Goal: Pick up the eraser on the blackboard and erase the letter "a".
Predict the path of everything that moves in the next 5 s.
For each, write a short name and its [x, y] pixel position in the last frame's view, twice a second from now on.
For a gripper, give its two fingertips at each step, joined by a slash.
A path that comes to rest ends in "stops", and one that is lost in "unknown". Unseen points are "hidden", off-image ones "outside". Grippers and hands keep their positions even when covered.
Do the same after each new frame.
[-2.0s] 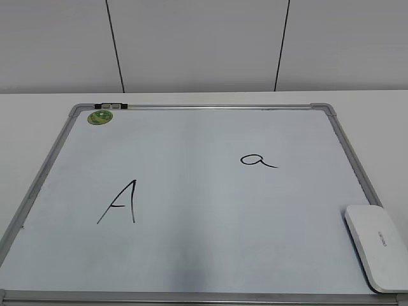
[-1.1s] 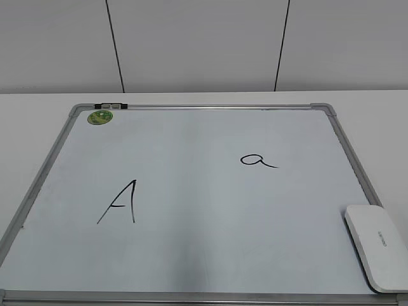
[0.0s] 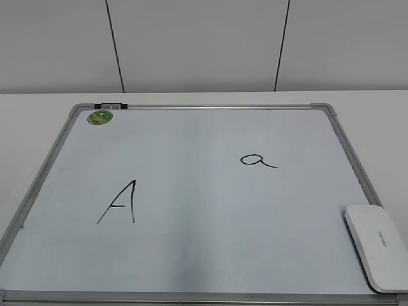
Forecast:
left gripper: outside outside outside [34, 169]/[3, 168] [35, 174]/[9, 174] [42, 179]/[22, 180] [46, 180]/[30, 181] [46, 179]/[33, 180] [46, 179]/[34, 180] [46, 180]/[34, 181] [46, 183]/[33, 184]

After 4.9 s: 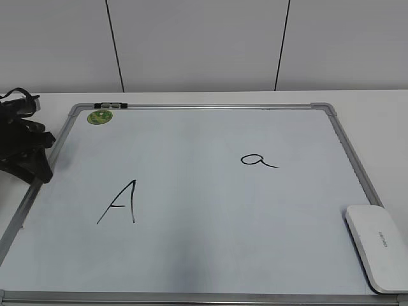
right gripper: outside outside outside outside outside outside [389, 244]/[407, 242] [374, 249]/[407, 247] [363, 253]/[407, 250] [358, 254]/[407, 250] [359, 252]/[407, 248]

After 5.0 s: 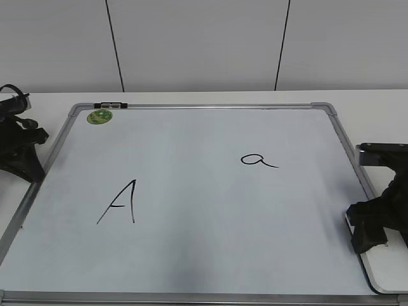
white eraser: [380, 247] [387, 235] [346, 201] [305, 167] [279, 156] [249, 162] [237, 165] [256, 156] [275, 147] [297, 139] [332, 136]
right gripper: [358, 253]/[407, 249] [367, 240]/[406, 235] [328, 205]/[365, 199] [288, 171]/[323, 162] [262, 161]/[295, 149] [233, 168]/[264, 152] [221, 174]/[251, 155] [240, 163]/[271, 147] [259, 153]/[292, 139] [280, 145]/[315, 133] [311, 141]/[351, 130]

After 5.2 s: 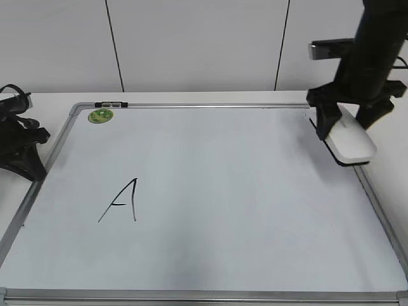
white eraser: [343, 135] [354, 172] [351, 176] stops
left gripper: [42, 180]/[34, 181] [42, 180]/[34, 181] [42, 180]/[34, 181] [42, 180]/[31, 182] [48, 161]/[20, 167] [26, 77]/[2, 84] outside outside outside outside outside
right gripper: [321, 140]/[363, 129] [332, 175]/[375, 170] [330, 177]/[372, 174] [332, 162]/[374, 159] [334, 149]/[376, 147] [366, 65]/[404, 63] outside outside outside outside outside

